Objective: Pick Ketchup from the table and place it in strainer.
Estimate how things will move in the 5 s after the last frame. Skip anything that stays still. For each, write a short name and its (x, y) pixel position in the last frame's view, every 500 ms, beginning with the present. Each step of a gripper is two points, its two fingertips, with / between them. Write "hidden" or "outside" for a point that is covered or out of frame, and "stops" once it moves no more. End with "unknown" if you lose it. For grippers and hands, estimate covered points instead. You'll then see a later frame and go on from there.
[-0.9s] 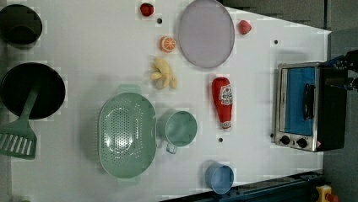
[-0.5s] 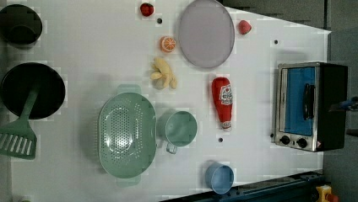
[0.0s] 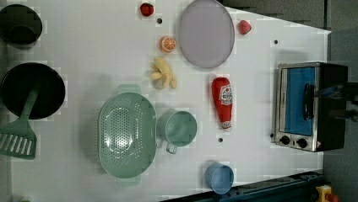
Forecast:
red ketchup bottle: (223, 101) (223, 101) (223, 101) (223, 101) (225, 101) (240, 101) (255, 101) (264, 102) (226, 111) (191, 118) (155, 125)
robot gripper: (315, 94)/(329, 114) (259, 107)/(277, 110) (239, 104)/(257, 106) (226, 100)/(241, 102) (218, 108)/(232, 109) (232, 109)/(246, 110) (246, 110)/(260, 111) (254, 112)/(267, 113) (215, 120)/(229, 123) (178, 125)/(193, 127) (142, 130)/(157, 132)

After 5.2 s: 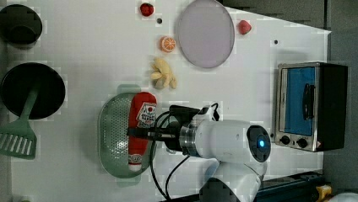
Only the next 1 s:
red ketchup bottle: (141, 128) (134, 128) (127, 128)
robot gripper: (128, 132)/(143, 133) (158, 122)/(176, 126) (187, 113)/(210, 119)

